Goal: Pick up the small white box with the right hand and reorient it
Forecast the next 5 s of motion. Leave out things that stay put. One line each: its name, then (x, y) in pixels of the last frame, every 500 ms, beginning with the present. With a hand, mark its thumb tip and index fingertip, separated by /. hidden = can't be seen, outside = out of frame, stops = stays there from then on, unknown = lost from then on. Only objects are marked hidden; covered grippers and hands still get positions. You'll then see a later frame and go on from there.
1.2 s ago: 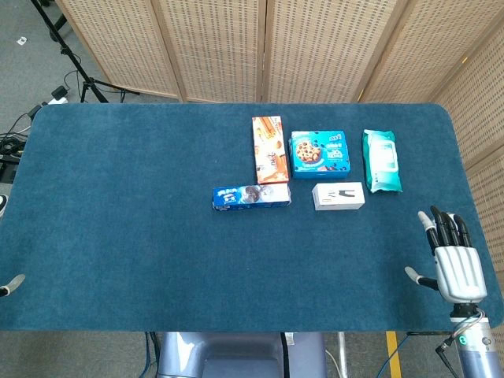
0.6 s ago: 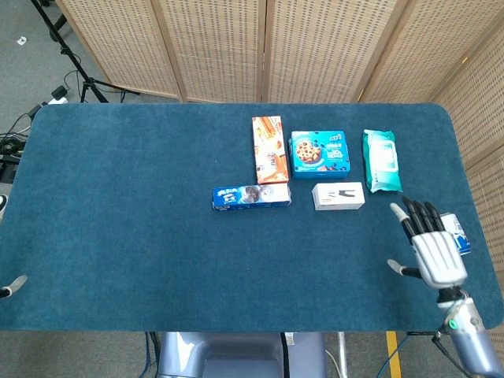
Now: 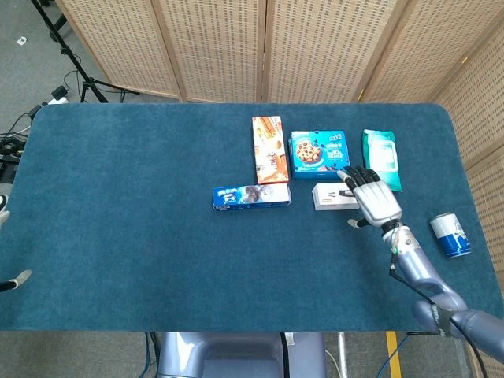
small white box: (338, 196) (338, 196) (342, 205) (356, 241) (365, 256) (364, 258) (364, 258) (360, 259) (342, 253) (340, 232) (341, 230)
left robot hand: (30, 272)/(9, 213) (34, 269)/(15, 211) (37, 270)/(19, 211) (41, 275)/(24, 216) (39, 277)/(23, 217) (37, 277)/(20, 217) (37, 277)/(19, 217) (37, 277)/(20, 217) stops
right robot hand: (349, 221)/(339, 172) (339, 215)/(330, 172) (341, 218)/(337, 185) (356, 256)/(351, 220) (364, 274)/(351, 229) (358, 278)/(332, 233) (354, 277)/(329, 244) (351, 276)/(329, 248) (336, 269)/(323, 236) (340, 242)/(340, 209) (343, 237)/(347, 206)

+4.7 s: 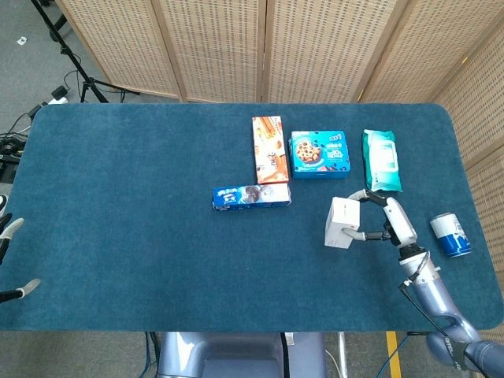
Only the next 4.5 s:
small white box: (342, 223) (341, 235) (340, 233) (340, 235) (340, 238) (340, 238) (340, 238) (338, 237) (323, 232) (324, 230)
right robot hand: (343, 229)/(349, 198) (342, 242)/(346, 211) (346, 245)/(348, 208) (353, 253)/(356, 202) (348, 267)/(336, 212) (342, 263)/(320, 212) (340, 256)/(319, 212) (336, 248)/(322, 216) (326, 243)/(319, 211) (332, 239)/(332, 213)

